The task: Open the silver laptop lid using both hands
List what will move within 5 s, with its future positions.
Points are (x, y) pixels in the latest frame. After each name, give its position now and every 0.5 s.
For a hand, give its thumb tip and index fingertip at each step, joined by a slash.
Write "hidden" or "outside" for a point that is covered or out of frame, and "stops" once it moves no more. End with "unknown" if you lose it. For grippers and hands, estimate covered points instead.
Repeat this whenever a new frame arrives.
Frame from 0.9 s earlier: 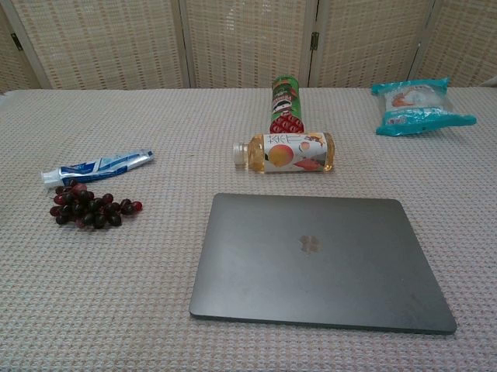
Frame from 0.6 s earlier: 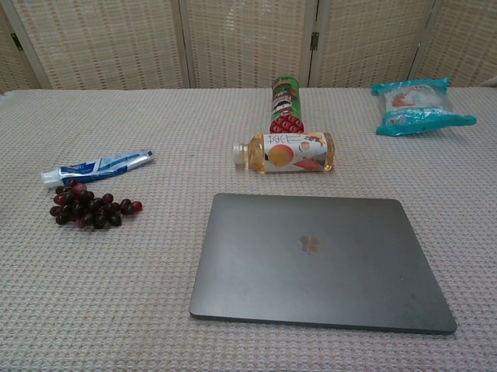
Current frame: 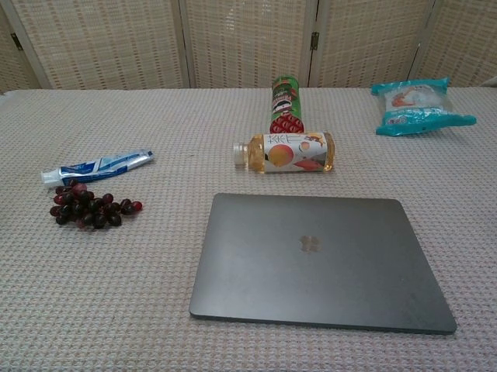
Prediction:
silver laptop: (315, 260) (315, 260) (315, 260) (315, 260) (314, 252) (309, 232) (304, 219) (302, 215) (299, 214) stops
left robot hand: outside outside outside outside outside outside (7, 262)/(57, 164) (93, 271)/(149, 208) (172, 274)/(228, 232) (192, 275)/(242, 241) (192, 276)/(243, 243)
right robot hand: outside (367, 285)/(299, 215) (333, 316)/(263, 251) (316, 330)/(245, 262) (314, 321)/(247, 252) (304, 274)/(245, 224) (298, 224)/(241, 182) (296, 207)/(241, 166) (292, 204)/(238, 164) (291, 204)/(237, 165) (297, 203)/(246, 164)

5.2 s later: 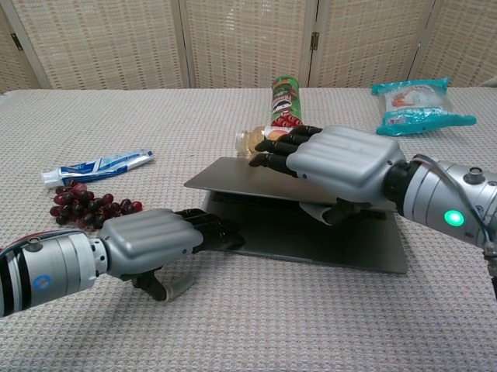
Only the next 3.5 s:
silver laptop: (297, 212) (306, 189) (308, 165) (306, 162) stops
left robot hand: (193, 277)/(243, 243) (193, 281)/(244, 246) (194, 285)/(245, 250) (193, 270)/(245, 250) (192, 264)/(243, 244) (163, 232)/(215, 196) (74, 157)/(123, 113) outside
right robot hand: (300, 203)/(250, 164) (325, 136)/(281, 94) (354, 77)/(319, 36) (363, 52)/(333, 18) (373, 35)/(349, 11) (380, 12)/(365, 0) outside outside

